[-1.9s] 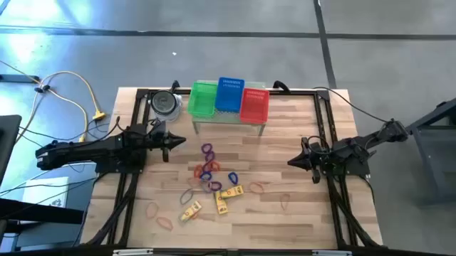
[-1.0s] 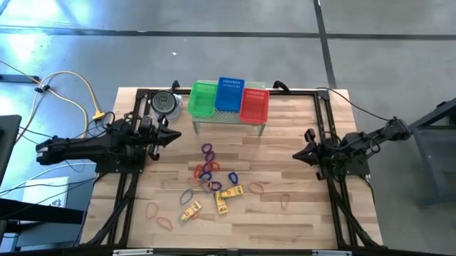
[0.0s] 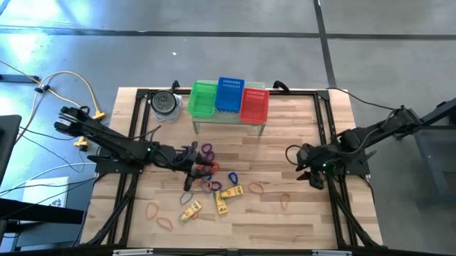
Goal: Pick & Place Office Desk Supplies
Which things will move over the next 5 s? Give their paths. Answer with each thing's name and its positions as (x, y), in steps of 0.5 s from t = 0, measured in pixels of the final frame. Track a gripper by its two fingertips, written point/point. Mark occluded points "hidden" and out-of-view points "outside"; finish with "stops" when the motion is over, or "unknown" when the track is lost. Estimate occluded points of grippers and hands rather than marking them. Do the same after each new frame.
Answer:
robot's left gripper: (216, 166)/(215, 174) (220, 162)/(219, 170) (219, 164)/(218, 172) (219, 166)/(218, 174) (221, 156)/(220, 164) (221, 160)/(220, 168) (218, 164)/(217, 172) (217, 168)/(216, 176) stops
robot's right gripper: (296, 180)/(295, 173) (289, 187)/(289, 179) (286, 192)/(287, 185) (286, 193)/(286, 186) (285, 187)/(285, 187) (279, 185)/(279, 185) (269, 163)/(269, 163) (249, 119)/(249, 119) (253, 98)/(253, 98) (252, 94)/(253, 93) (253, 92)/(258, 83)

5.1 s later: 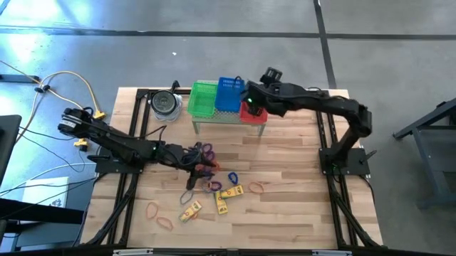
robot's left gripper: (216, 167)/(215, 175) (206, 162)/(205, 170) (195, 160)/(195, 168) (195, 160)/(195, 167) (197, 165)/(197, 172) (194, 165)/(195, 172) (197, 157)/(198, 163) (196, 158)/(198, 164) (196, 160)/(199, 166) (195, 162)/(198, 168) (192, 164)/(195, 169)
robot's right gripper: (255, 90)/(261, 81) (260, 134)/(265, 123) (279, 151)/(286, 141) (276, 145)/(284, 137) stops

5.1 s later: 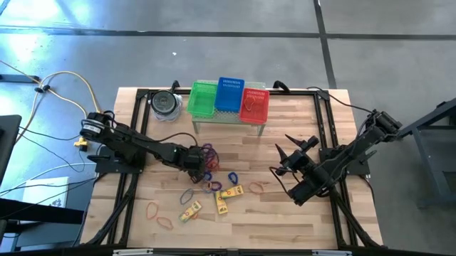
red hair tie: hidden hidden hidden hidden (212, 117) hidden hidden hidden hidden hidden (208, 97)
robot's left gripper: (191, 164)/(194, 169) (191, 163)/(192, 164) (200, 159)/(200, 159) (206, 151)/(206, 151) (211, 116)/(211, 116) (199, 83)/(199, 83) (204, 86)/(204, 86) (202, 89)/(202, 89) (202, 89)/(205, 91) (212, 85)/(216, 90) (212, 136)/(213, 143)

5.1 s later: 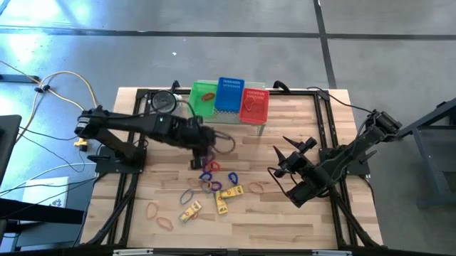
purple hair tie: (207, 149) hidden hidden hidden hidden hidden hidden hidden hidden hidden (213, 134)
robot's left gripper: (210, 142)/(210, 149) (197, 158)/(197, 165) (206, 157)/(207, 163) (203, 151)/(203, 157) (203, 146)/(202, 152) (205, 146)/(203, 152) (204, 149)/(201, 154) (201, 151)/(198, 156) (199, 153)/(199, 153) (206, 156)/(206, 156) (218, 154)/(218, 154)

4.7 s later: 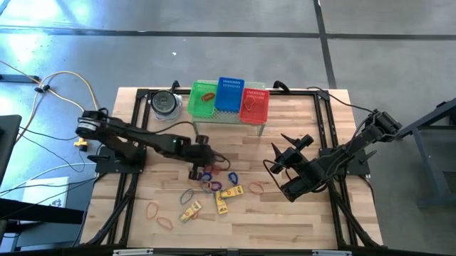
purple hair tie: hidden (213, 134) hidden hidden hidden hidden (204, 107) stops
robot's left gripper: (211, 161)/(211, 161) (215, 132)/(215, 132) (207, 97)/(207, 97) (207, 94)/(209, 96) (210, 94)/(213, 97) (209, 123)/(210, 127) (191, 152)/(193, 156) (190, 153)/(192, 157) (192, 151)/(193, 155) stops
robot's right gripper: (272, 142)/(280, 134) (271, 143)/(279, 135) (271, 143)/(279, 135) (271, 142)/(279, 134) (271, 142)/(279, 134) (270, 150)/(276, 141) (267, 175)/(270, 165) (258, 182)/(258, 172) (256, 183)/(253, 173) (252, 175)/(249, 166) (255, 180)/(251, 172)

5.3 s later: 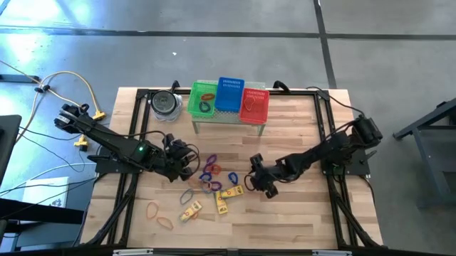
robot's left gripper: (193, 150)/(195, 154) (193, 143)/(196, 147) (194, 140)/(196, 144) (199, 149)/(201, 153) (202, 157)/(204, 161) (202, 159)/(203, 163) (202, 159)/(203, 163) (202, 159)/(203, 164) (202, 159)/(203, 164) (201, 164)/(203, 168) (204, 171)/(205, 176)
robot's right gripper: (252, 183)/(249, 174) (252, 188)/(249, 179) (251, 182)/(251, 182) (257, 173)/(257, 173) (256, 148)/(256, 148) (252, 107)/(252, 107) (254, 98)/(254, 98) (252, 100)/(255, 97) (247, 96)/(254, 89) (260, 169)/(260, 158) (268, 196)/(268, 185)

